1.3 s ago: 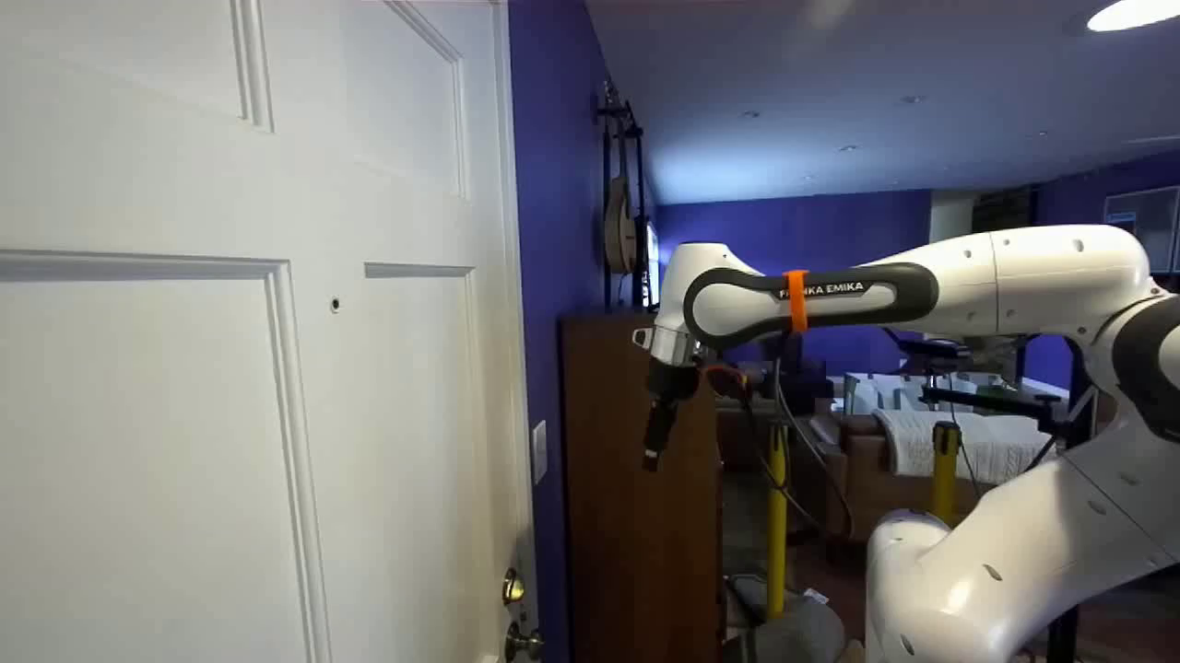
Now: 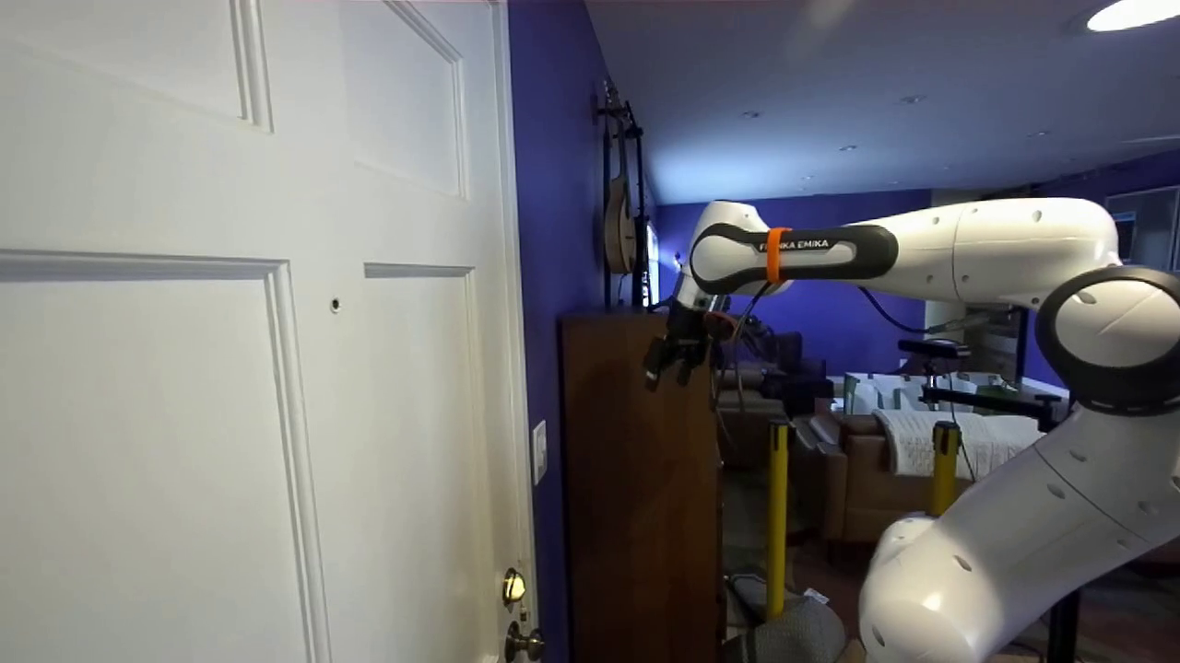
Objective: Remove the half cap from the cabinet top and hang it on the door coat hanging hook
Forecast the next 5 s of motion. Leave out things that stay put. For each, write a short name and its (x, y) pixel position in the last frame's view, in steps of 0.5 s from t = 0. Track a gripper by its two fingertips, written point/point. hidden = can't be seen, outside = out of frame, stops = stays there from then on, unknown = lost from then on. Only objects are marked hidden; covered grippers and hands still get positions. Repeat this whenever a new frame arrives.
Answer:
gripper: (681, 384)/(652, 390) (684, 362)/(652, 363) (682, 358)/(650, 360) (682, 326)/(649, 327) (686, 298)/(653, 296) (689, 290)/(656, 286) (699, 289)/(665, 284) (700, 278)/(668, 271) (695, 283)/(664, 275) (700, 289)/(669, 279) (703, 293)/(673, 280)

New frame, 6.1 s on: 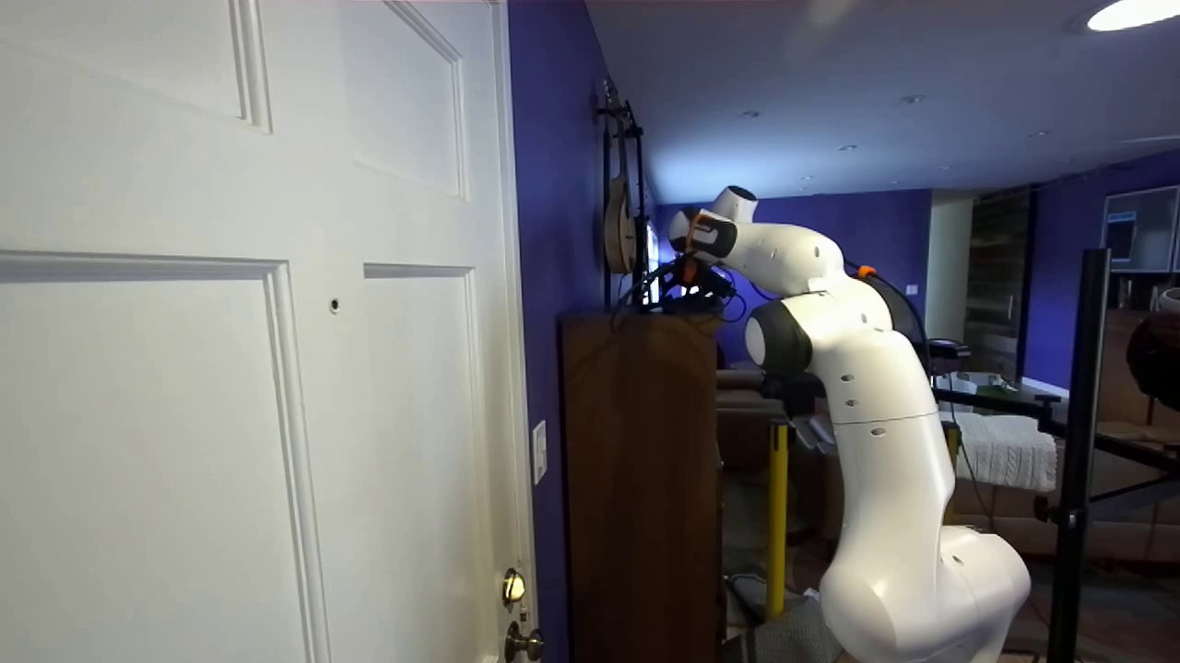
dark gray visor cap: (697, 304) (697, 304) (697, 304) (696, 304) (695, 304) (693, 303) (688, 296) (674, 294) (652, 320) (630, 345) (617, 359)
gripper: (679, 306)/(664, 299) (669, 300)/(667, 299) (679, 300)/(666, 294) (686, 305)/(659, 293) (679, 305)/(661, 297) (668, 302)/(665, 301) (665, 288)/(664, 287) (647, 281)/(645, 280) (617, 298)/(615, 297) (598, 319)/(596, 317) (597, 325)/(595, 324)

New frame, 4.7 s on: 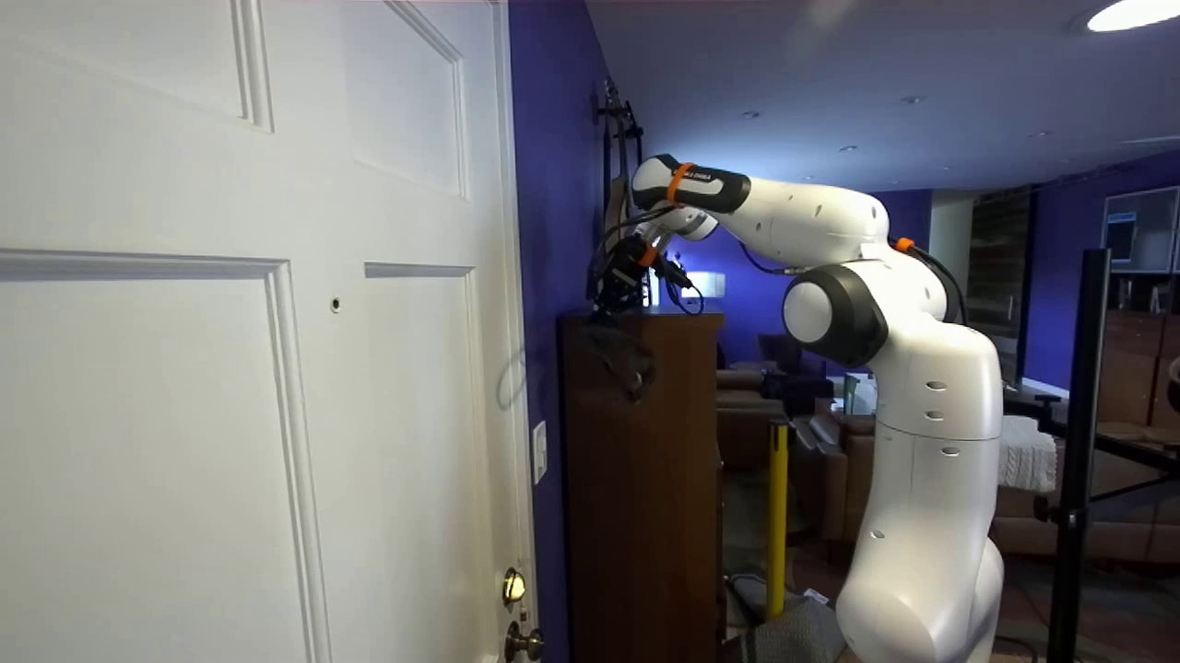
dark gray visor cap: (619, 357) (615, 361) (601, 361) (588, 378) (575, 394) (560, 415) (545, 436) (530, 457) (516, 478) (497, 514) (465, 560)
gripper: (596, 325)/(594, 324) (597, 325)/(595, 324) (580, 325)/(578, 324) (557, 328)/(555, 327) (547, 351)/(545, 350) (547, 358)/(545, 357) (524, 389)/(520, 387) (483, 421)/(479, 420) (478, 430)/(475, 429) (451, 468)/(447, 467) (417, 513)/(413, 512)

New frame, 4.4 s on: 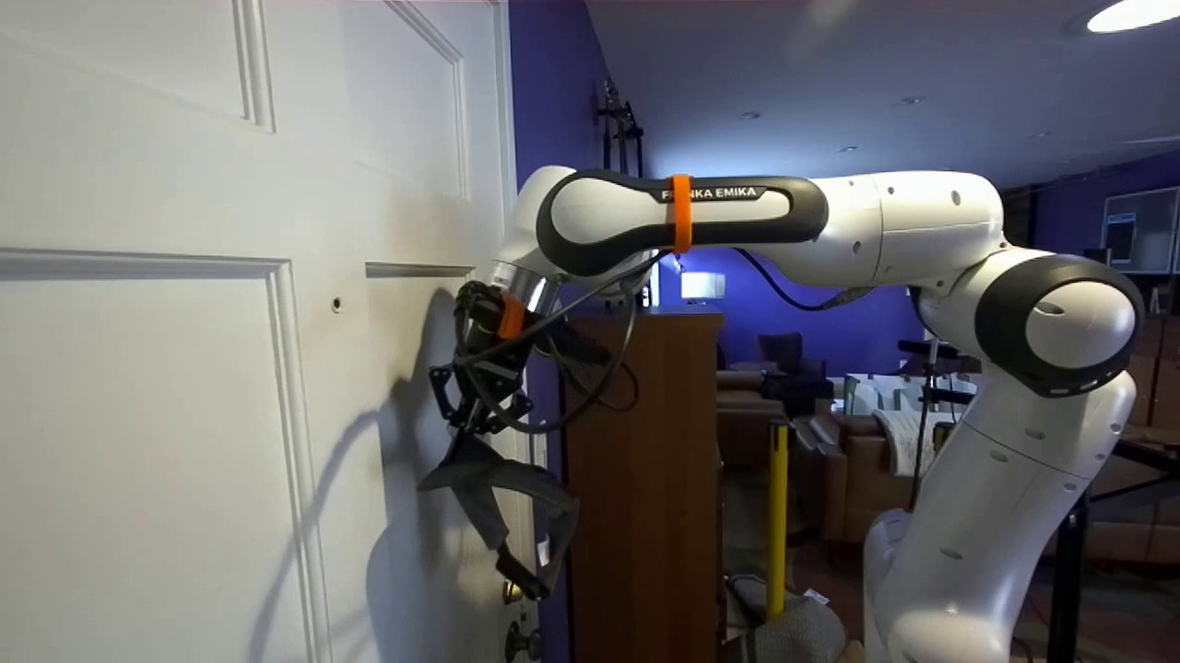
dark gray visor cap: (503, 505) (471, 551) (439, 597) (438, 604) (430, 624) (418, 652) (408, 659) (406, 661) hidden hidden hidden
gripper: (457, 460)/(453, 459) (424, 506)/(419, 505) (407, 539)/(402, 538) (408, 546)/(403, 545) (397, 565)/(392, 564) (393, 605)/(389, 604) (399, 619)/(395, 618) (395, 639)/(391, 637) outside outside outside

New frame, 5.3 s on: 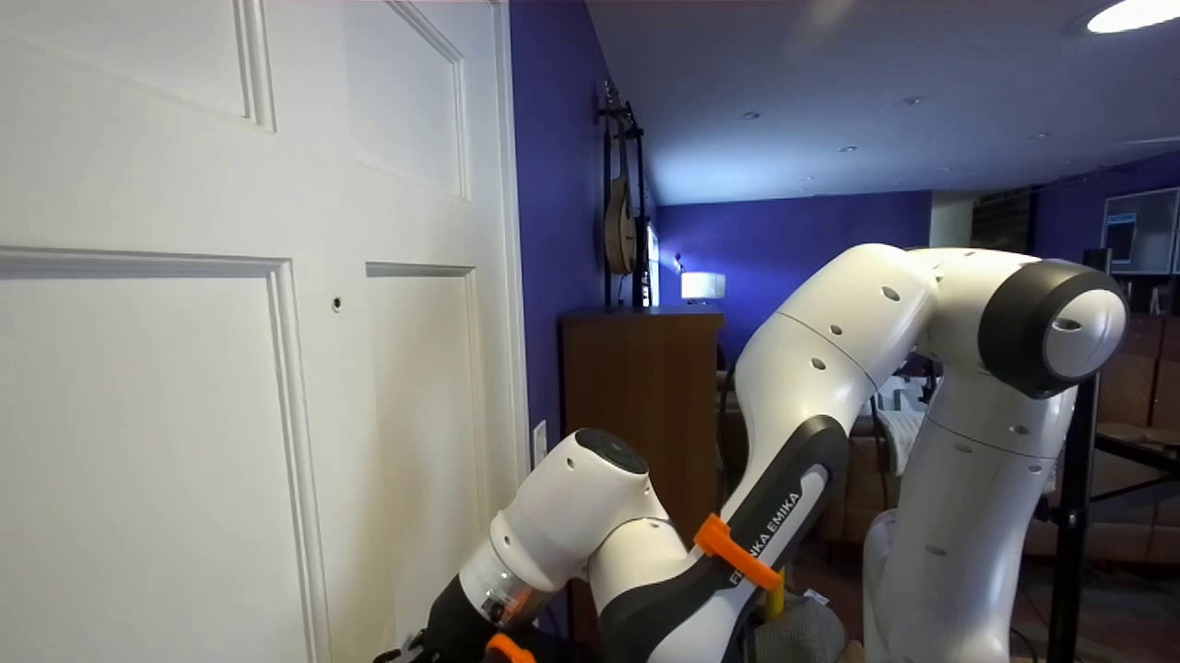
gripper: outside outside outside outside outside outside outside outside outside outside (516, 624)/outside

